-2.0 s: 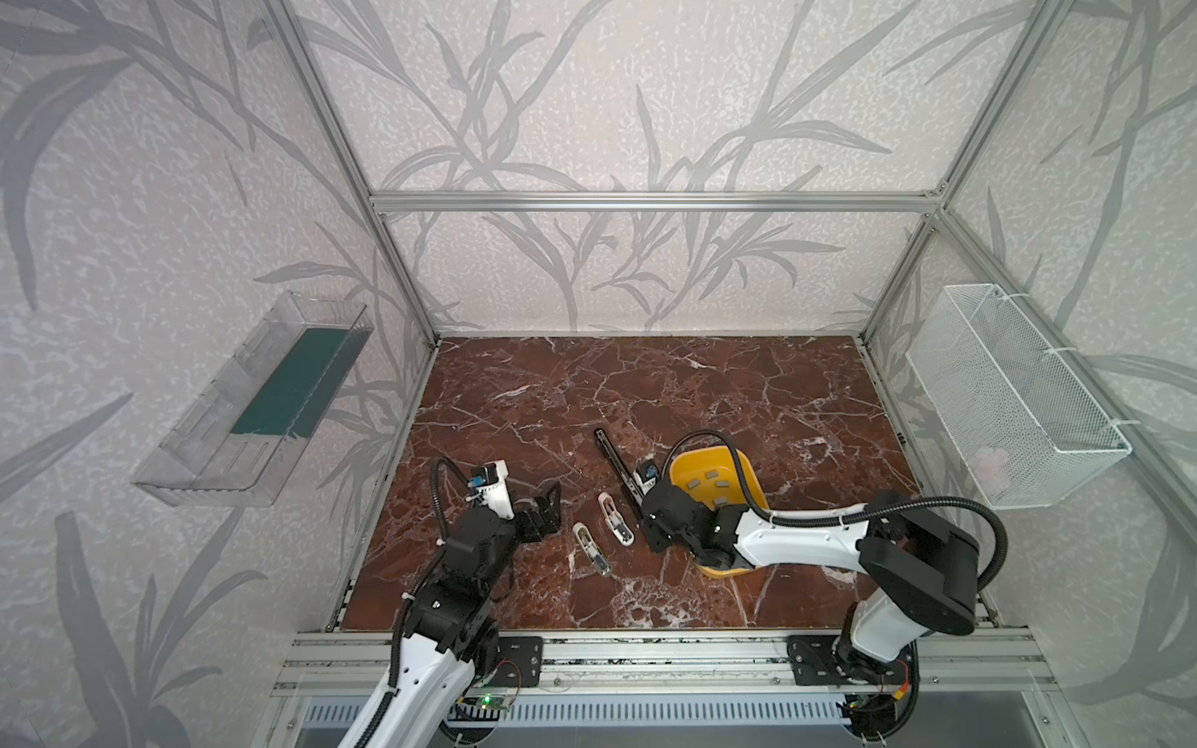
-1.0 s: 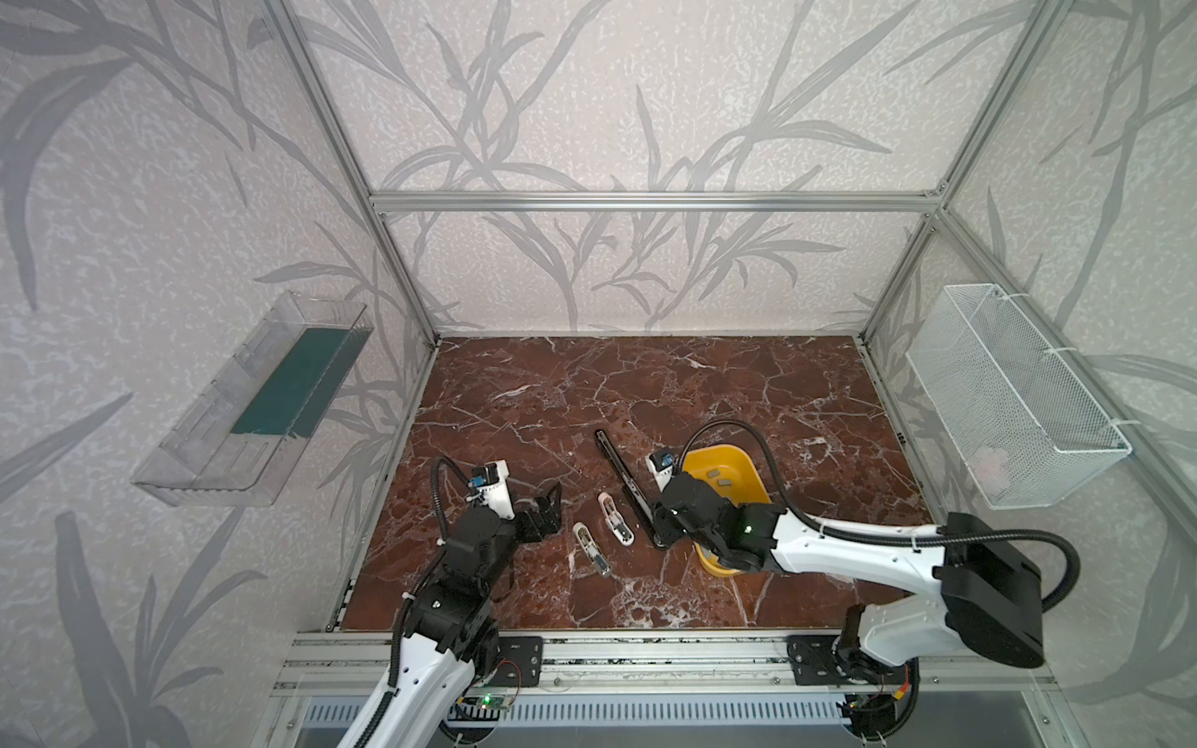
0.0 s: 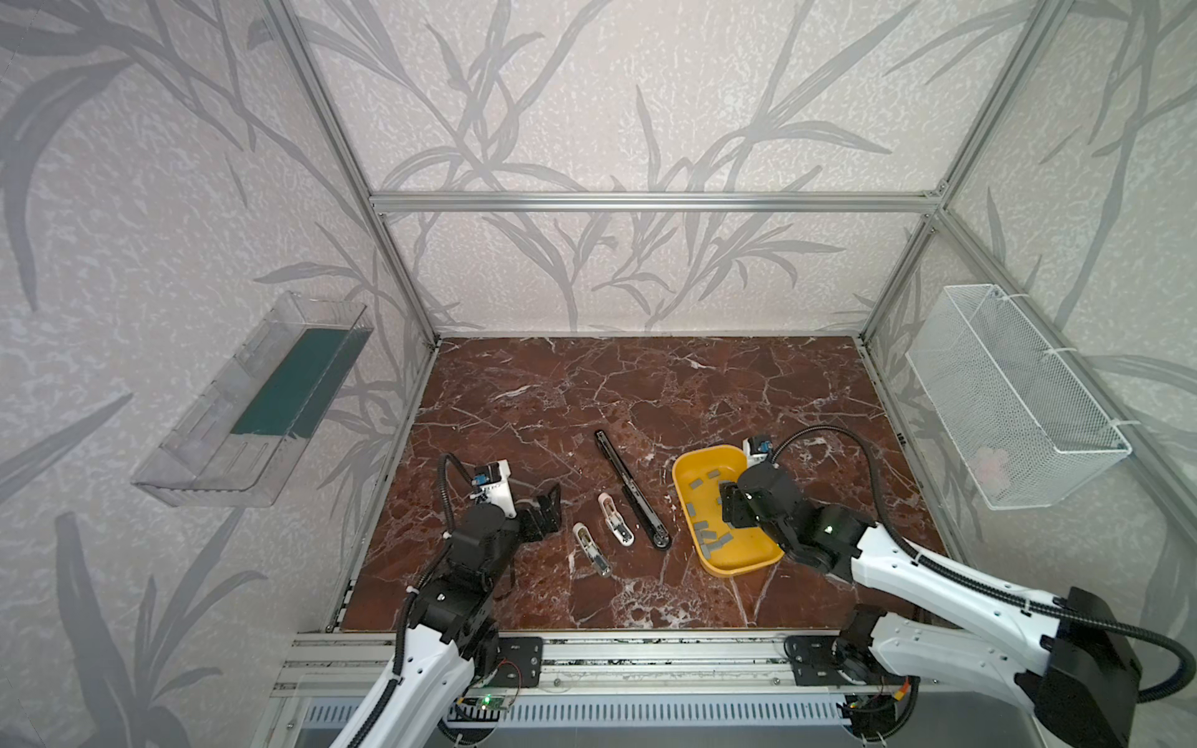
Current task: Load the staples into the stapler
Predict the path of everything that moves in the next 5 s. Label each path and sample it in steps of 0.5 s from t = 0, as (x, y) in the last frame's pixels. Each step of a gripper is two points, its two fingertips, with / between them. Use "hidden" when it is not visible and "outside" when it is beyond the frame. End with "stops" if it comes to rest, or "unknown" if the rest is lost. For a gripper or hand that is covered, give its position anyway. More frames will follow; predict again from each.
robot's right gripper: (721, 487)/(757, 485) (715, 487)/(739, 486) (710, 501)/(737, 505) (703, 502)/(728, 506) (699, 494)/(723, 498) (700, 490)/(718, 493) (706, 490)/(717, 491) (706, 489)/(718, 490) (707, 487)/(715, 488) (721, 488)/(727, 489) (708, 488)/(715, 487)

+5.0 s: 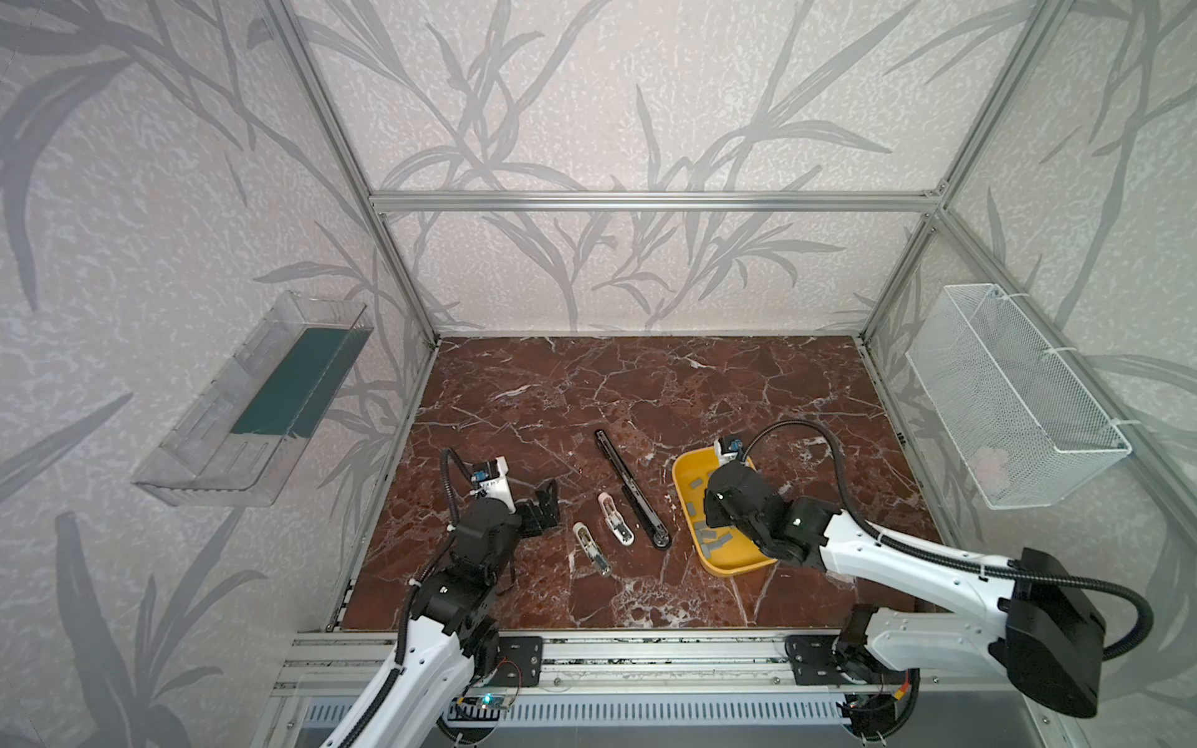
robot's right gripper: (708, 488)/(715, 487) (654, 509)/(660, 506) (630, 513)/(634, 509) (616, 521)/(621, 517) stops

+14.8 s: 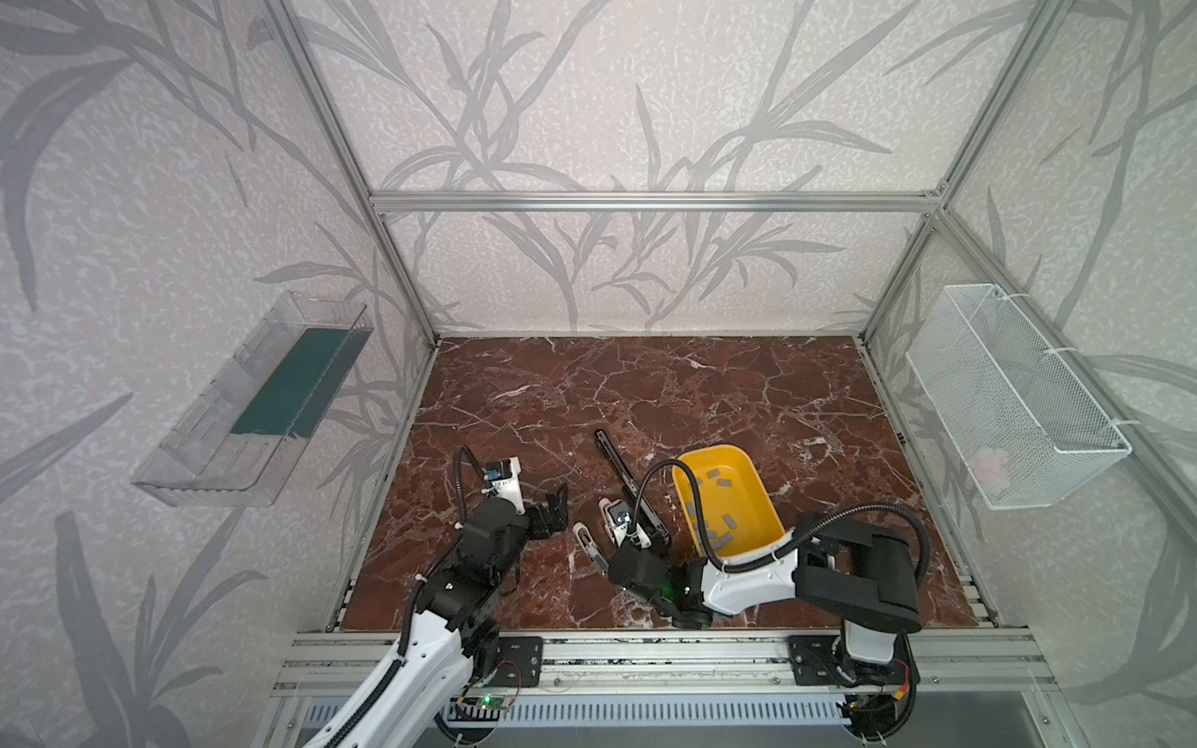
robot's right gripper: (614, 534)/(619, 531) (612, 540)/(625, 532) (624, 510)/(643, 501) (717, 469)/(734, 469) (711, 474)/(728, 472) (704, 471)/(726, 469) (704, 475)/(724, 473) (707, 482)/(727, 482) (715, 490)/(733, 490) (718, 496)/(736, 496) (718, 502)/(735, 502)

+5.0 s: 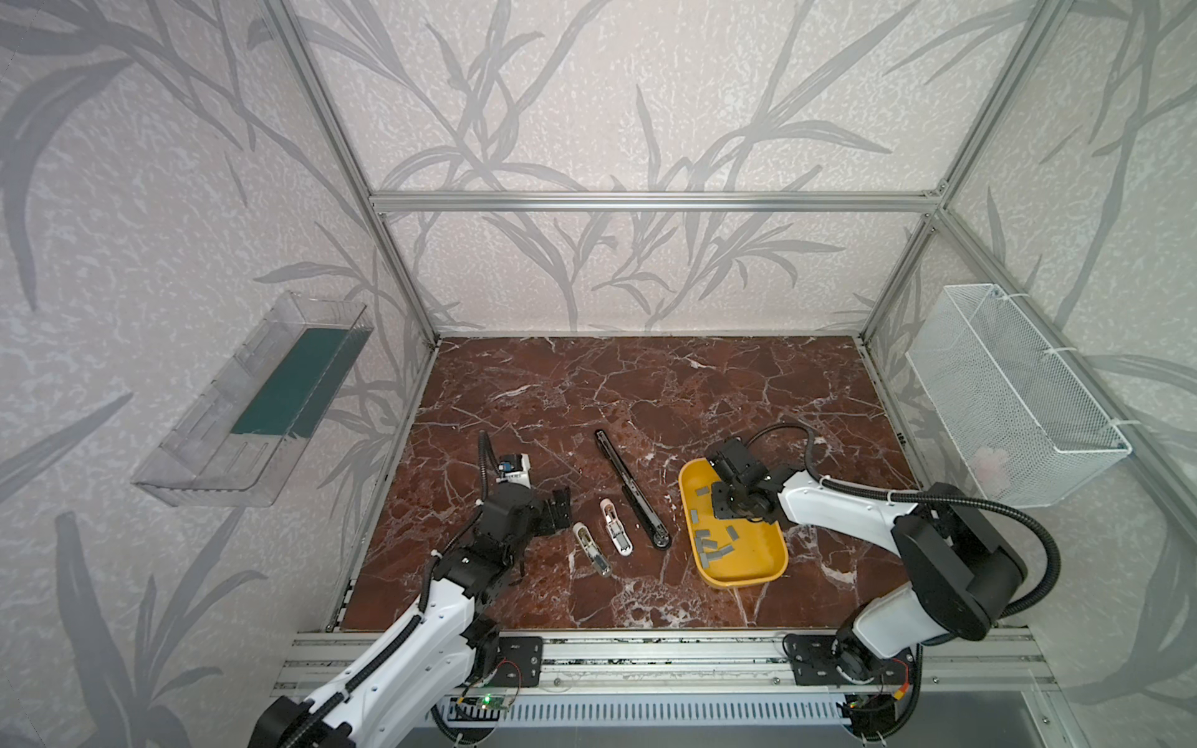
robot's right gripper: (718, 502)/(735, 502) (714, 508)/(727, 507) (714, 502)/(727, 501) (711, 505)/(727, 503) (713, 507)/(723, 505) (714, 508)/(723, 506) (715, 507)/(720, 506) (705, 494)/(711, 493) (636, 510)/(642, 507) (607, 542)/(612, 538) (590, 557)/(595, 553)

